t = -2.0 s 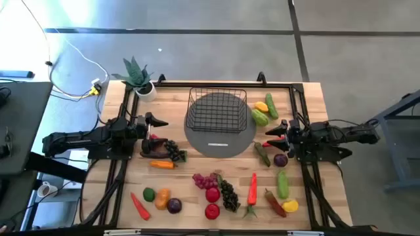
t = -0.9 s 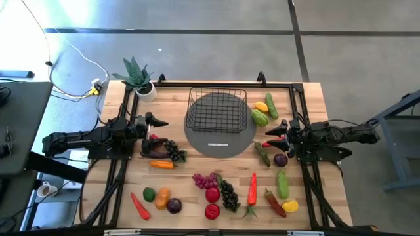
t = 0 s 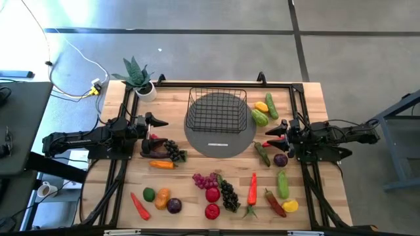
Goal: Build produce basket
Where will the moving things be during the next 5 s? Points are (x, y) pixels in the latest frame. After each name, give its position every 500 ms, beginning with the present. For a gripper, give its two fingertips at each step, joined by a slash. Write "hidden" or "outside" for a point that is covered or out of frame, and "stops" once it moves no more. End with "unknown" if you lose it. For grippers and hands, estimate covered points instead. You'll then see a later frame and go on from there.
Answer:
robot's left gripper: (169, 125)/(168, 140) (169, 125)/(168, 140) (169, 125)/(168, 140) (169, 125)/(168, 140) (169, 127)/(168, 136) (169, 129)/(168, 134) (169, 128)/(168, 132) stops
robot's right gripper: (266, 141)/(265, 134) (266, 141)/(265, 134) (266, 141)/(265, 134) (266, 140)/(265, 135) (275, 127)/(271, 123) (271, 126)/(268, 122) (266, 132)/(269, 128) (262, 145)/(268, 142) (260, 151)/(268, 148) (261, 155)/(269, 151) (260, 157)/(267, 153)

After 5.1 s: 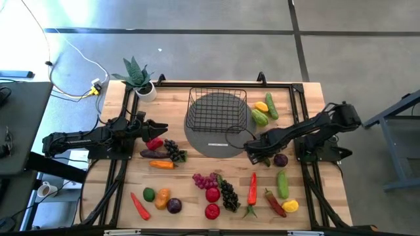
dark green chili pepper: (262, 153) (262, 155) (256, 159) hidden hidden hidden hidden hidden (229, 115) (222, 119) (214, 121)
robot's left gripper: (168, 126)/(168, 130) (168, 126)/(168, 130) (168, 126)/(168, 130) (168, 126)/(168, 130) (168, 126)/(167, 131) (165, 122)/(165, 132) (163, 122)/(165, 135) (167, 126)/(170, 139) (170, 135)/(171, 150) (172, 143)/(169, 159) (175, 144)/(172, 160)
robot's right gripper: (260, 157)/(268, 153) (262, 157)/(263, 156) (254, 165)/(256, 164) (236, 155)/(237, 153) (222, 127)/(224, 126) (225, 109)/(227, 107) (230, 108)/(231, 107) (232, 115)/(234, 114) (231, 116)/(233, 115) (229, 116)/(234, 113) (226, 114)/(231, 111)

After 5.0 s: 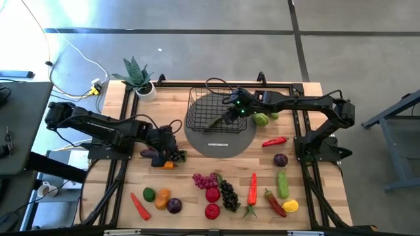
black grape bunch: (175, 151) (175, 151) (175, 150) (175, 149) (176, 149) (176, 148) (179, 142) (182, 135) (187, 121) (193, 105) (198, 106)
robot's left gripper: (175, 144)/(172, 160) (178, 144)/(174, 160) (179, 143)/(176, 158) (181, 146)/(178, 155) (180, 150)/(179, 151) (180, 149)/(180, 149) (181, 147)/(181, 147) (186, 138)/(186, 138) (192, 115)/(192, 115) (198, 101)/(198, 101) (200, 101)/(201, 102)
robot's right gripper: (226, 114)/(231, 111) (226, 114)/(231, 111) (224, 112)/(230, 110) (224, 112)/(230, 110) (224, 112)/(230, 110) (224, 112)/(229, 110) (221, 109)/(227, 107) (216, 108)/(221, 106) (215, 100)/(221, 97) (218, 101)/(224, 98) (226, 120)/(233, 118)

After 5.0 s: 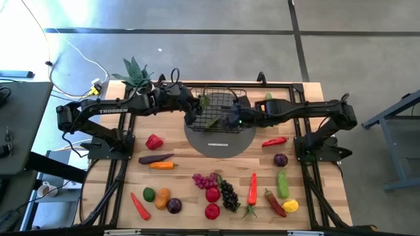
black grape bunch: (198, 106) (208, 118) stops
carrot with green leaves: (252, 194) (252, 194) (252, 194) (252, 194) (252, 194) (252, 194) (252, 194) (250, 189) (244, 171) (236, 139) (231, 113)
robot's left gripper: (200, 101)/(201, 102) (201, 98)/(203, 104) (195, 93)/(199, 101) (193, 91)/(196, 98) (192, 90)/(195, 98) (192, 90)/(195, 98) (192, 90)/(195, 98) (192, 90)/(195, 98) (192, 90)/(195, 99) (188, 87)/(193, 97) (182, 102)/(186, 112)
robot's right gripper: (226, 120)/(233, 118) (232, 145)/(239, 143) (238, 163)/(245, 162) (246, 178)/(256, 176) (248, 186)/(259, 184) (249, 187)/(260, 185) (247, 188)/(258, 188) (251, 187)/(254, 187) (240, 165)/(242, 165) (232, 129)/(235, 128) (226, 102)/(228, 101)

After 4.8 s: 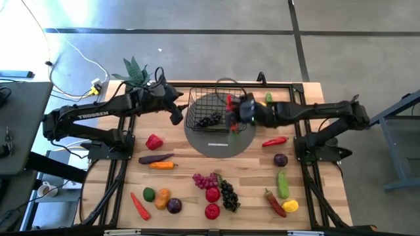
carrot with green leaves: (231, 118) (232, 107) (232, 102) (230, 106) (228, 110) (226, 114) stops
orange chili pepper: (163, 165) (163, 165) (163, 165) (163, 165) (163, 165) (163, 165) (163, 165) (163, 167) (163, 167) (168, 163) (177, 152)
robot's left gripper: (184, 95)/(189, 105) (180, 118)/(183, 128) (178, 135)/(180, 145) (168, 146)/(168, 157) (163, 153)/(162, 163) (161, 159)/(160, 170) (167, 161)/(167, 171) (166, 160)/(166, 170) (168, 164)/(168, 168) (174, 166)/(174, 169) (185, 151)/(185, 154)
robot's right gripper: (226, 111)/(228, 110) (229, 91)/(231, 90) (224, 98)/(226, 97) (223, 101)/(225, 100) (220, 104)/(224, 101) (217, 103)/(223, 98) (217, 98)/(222, 93) (217, 98)/(223, 93) (219, 99)/(224, 94) (224, 96)/(230, 91) (232, 93)/(239, 89)

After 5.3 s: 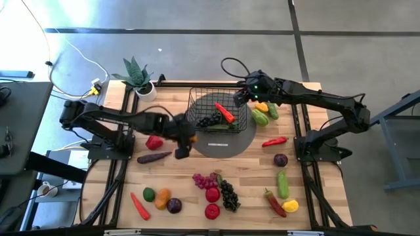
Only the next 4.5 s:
orange chili pepper: (186, 138) (193, 123) (200, 108) (205, 102) (208, 108) stops
robot's left gripper: (194, 137)/(194, 140) (205, 110)/(206, 113) (207, 100)/(209, 104) (210, 99)/(212, 103) (209, 96)/(213, 103) (211, 83)/(215, 89) (212, 70)/(217, 78) (208, 65)/(213, 71) (206, 62)/(211, 69) (204, 59)/(209, 67)
robot's right gripper: (236, 93)/(243, 89) (244, 91)/(251, 89) (257, 92)/(265, 90) (262, 91)/(270, 91) (268, 93)/(276, 92) (271, 93)/(279, 92) (267, 96)/(274, 94) (264, 98)/(272, 97) stops

